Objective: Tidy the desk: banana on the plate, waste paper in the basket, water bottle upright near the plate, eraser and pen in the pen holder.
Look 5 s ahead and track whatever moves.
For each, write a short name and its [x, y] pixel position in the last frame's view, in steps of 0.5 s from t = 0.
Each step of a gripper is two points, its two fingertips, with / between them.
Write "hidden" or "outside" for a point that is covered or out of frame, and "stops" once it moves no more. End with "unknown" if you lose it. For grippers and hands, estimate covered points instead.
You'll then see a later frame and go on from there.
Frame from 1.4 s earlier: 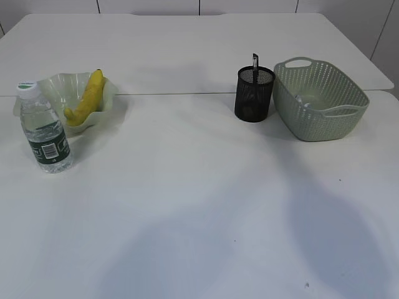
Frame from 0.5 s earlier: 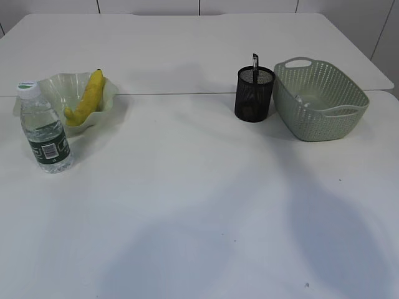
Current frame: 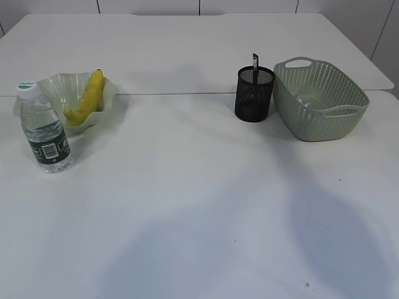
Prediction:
black and clear pen: hidden hidden hidden hidden hidden hidden hidden [262, 7] [258, 23] [254, 48] [251, 62]
robot's right gripper: outside outside outside outside outside outside outside outside [247, 3]/[250, 2] [243, 33]/[246, 32] [241, 45]/[243, 44]

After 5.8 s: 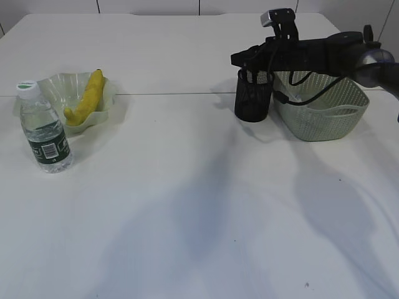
robot's right gripper: [235, 60]/[241, 57] [238, 35]/[246, 31] outside outside stops

